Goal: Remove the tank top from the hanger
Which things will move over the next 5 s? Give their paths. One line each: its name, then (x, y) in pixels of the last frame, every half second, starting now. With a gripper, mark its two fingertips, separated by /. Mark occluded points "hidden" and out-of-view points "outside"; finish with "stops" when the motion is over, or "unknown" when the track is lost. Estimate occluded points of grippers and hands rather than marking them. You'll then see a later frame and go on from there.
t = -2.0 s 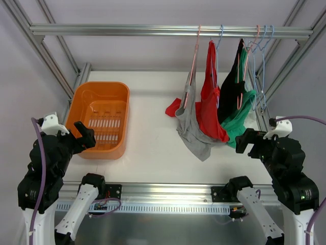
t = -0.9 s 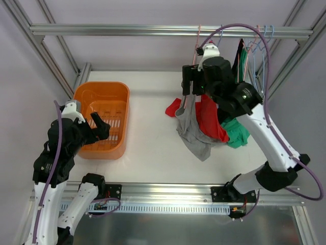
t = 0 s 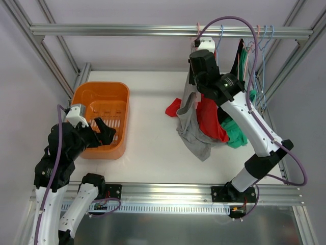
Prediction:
gray tank top: (194, 119) (193, 115) (193, 113) (192, 109) (192, 111) (192, 112) (194, 119) (195, 125) (194, 126) (192, 127) (192, 131)
pink wire hanger: (196, 66) (199, 65) (199, 64) (199, 63) (200, 64) (202, 65) (205, 82) (209, 100) (207, 108) (205, 116) (204, 114)
robot's left gripper: (96, 131)/(115, 129) (114, 112)/(129, 114) (141, 102)/(152, 104) (132, 100)/(144, 106) (133, 101)/(146, 105) (131, 101)/(144, 105) (146, 88)/(159, 92) (181, 87)/(194, 96) (188, 84)/(189, 85) (166, 76)/(166, 76) (171, 88)/(172, 88)
robot's right gripper: (196, 72)/(196, 72) (211, 77)/(211, 77) (211, 83)/(211, 83) (199, 74)/(199, 74) (195, 69)/(195, 69) (199, 75)/(199, 75) (198, 95)/(198, 95) (208, 117)/(208, 117) (206, 120)/(206, 120) (205, 138)/(205, 138) (210, 142)/(210, 142)

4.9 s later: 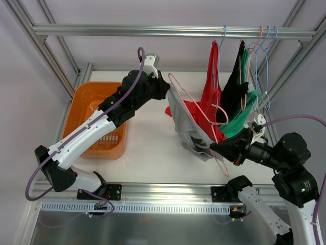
gray tank top: (192, 128) (193, 148) (184, 151) (184, 151) (184, 151) (184, 151) (184, 151) (180, 148) (145, 121) (110, 100) (106, 114)
pink wire hanger: (203, 121) (208, 66) (214, 79) (197, 76) (193, 64) (186, 64) (185, 66) (187, 66) stops
robot's left gripper: (169, 84)/(169, 84) (186, 136)/(187, 136) (153, 125)/(170, 131) (137, 121)/(156, 126) (139, 129)/(156, 136) (155, 136)/(170, 146) (181, 138)/(195, 149) (185, 148)/(186, 149) (146, 107)/(147, 107) (92, 65)/(93, 64) (86, 102)/(107, 96)
robot's right gripper: (211, 145)/(211, 145) (205, 101)/(205, 100) (211, 109)/(211, 109) (195, 87)/(195, 87) (190, 73)/(190, 73) (189, 78)/(205, 81) (221, 127)/(239, 119) (226, 144)/(243, 131) (229, 138)/(247, 126) (222, 127)/(240, 117) (224, 119)/(244, 116)

